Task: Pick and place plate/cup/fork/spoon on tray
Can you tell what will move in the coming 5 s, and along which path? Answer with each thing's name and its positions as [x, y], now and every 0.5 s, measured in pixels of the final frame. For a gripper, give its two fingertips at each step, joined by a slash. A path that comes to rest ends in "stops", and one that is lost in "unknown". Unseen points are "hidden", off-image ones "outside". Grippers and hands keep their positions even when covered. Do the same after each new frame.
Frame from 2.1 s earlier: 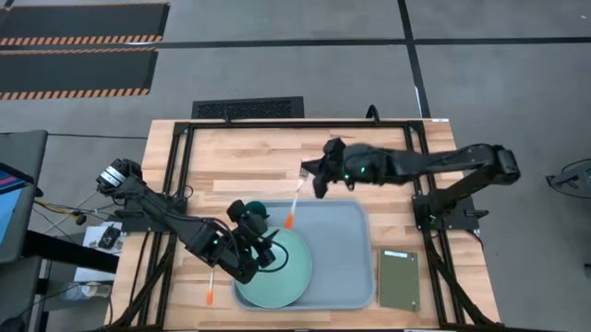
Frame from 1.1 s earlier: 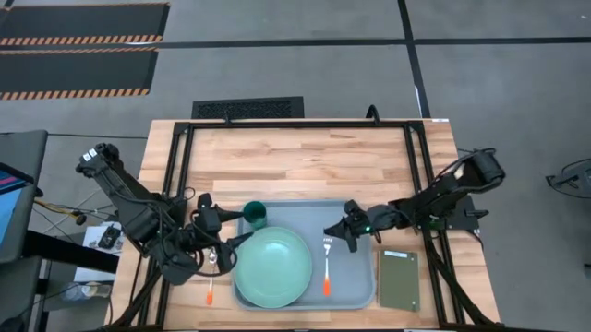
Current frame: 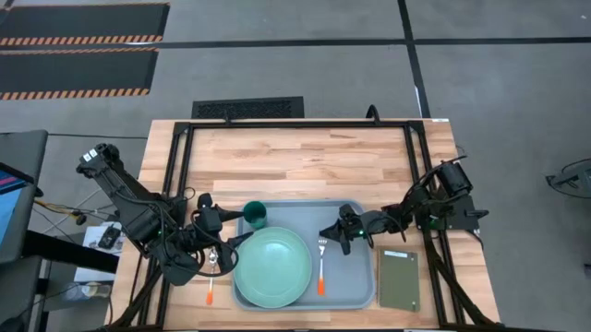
robot's left gripper: [246, 214]/[253, 231] [246, 214]/[253, 231] [246, 214]/[253, 231] [246, 214]/[253, 231] [245, 214]/[252, 232] [238, 223]/[245, 238] [201, 252]/[212, 259] [205, 241]/[211, 253] [211, 243]/[216, 255] [216, 244]/[218, 251] [219, 246]/[219, 246]
robot's right gripper: [320, 236]/[320, 234] [320, 236]/[321, 231] [320, 237]/[322, 230] [315, 239]/[318, 231] [314, 236]/[317, 229] [316, 228]/[319, 221] [324, 230]/[327, 223] stops

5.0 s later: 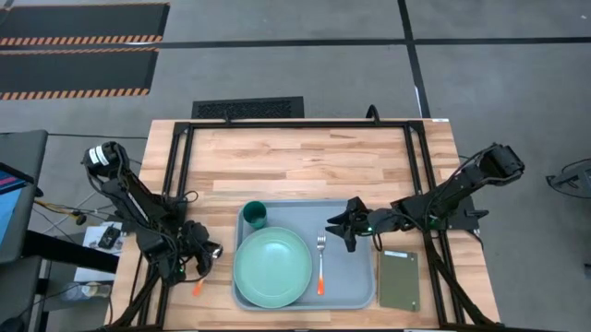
spoon with orange handle: [206, 271] [212, 275] [231, 266] [260, 255] [268, 248] [269, 250] [271, 248] [275, 247] [282, 247] [301, 254] [321, 262]
robot's left gripper: [219, 246]/[219, 246] [222, 250]/[222, 250] [231, 240]/[231, 240] [266, 227]/[266, 227] [275, 221]/[275, 221] [276, 223]/[276, 223] [278, 222]/[278, 222] [277, 218]/[278, 218] [274, 212]/[279, 225] [272, 215]/[277, 231] [271, 214]/[277, 229]
robot's right gripper: [325, 230]/[327, 222] [324, 229]/[327, 222] [321, 224]/[322, 217] [296, 223]/[299, 214] [280, 231]/[282, 220] [277, 228]/[280, 218] [278, 225]/[279, 220] [278, 222]/[278, 222] [286, 216]/[286, 216] [336, 229]/[336, 229] [338, 243]/[338, 243]

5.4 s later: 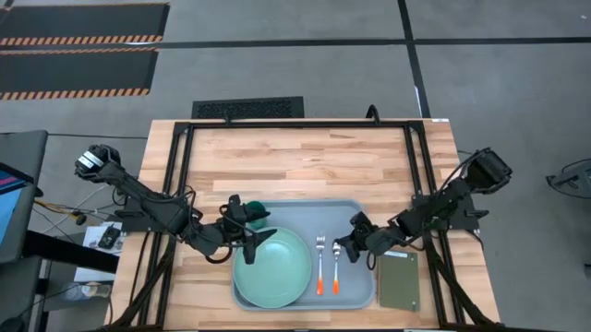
robot's left gripper: [271, 214]/[277, 229] [271, 214]/[277, 229] [271, 214]/[277, 229] [271, 214]/[277, 230] [256, 208]/[257, 227] [224, 186]/[221, 206] [209, 189]/[202, 205] [227, 207]/[221, 222] [230, 203]/[224, 218] [232, 198]/[228, 213] [232, 191]/[230, 206]
robot's right gripper: [336, 244]/[336, 244] [336, 246]/[337, 245] [336, 246]/[338, 243] [333, 243]/[337, 239] [341, 228]/[340, 223] [380, 197]/[376, 188] [396, 186]/[391, 178] [384, 194]/[381, 186] [375, 205]/[372, 197] [370, 201]/[369, 192] [370, 201]/[369, 193]

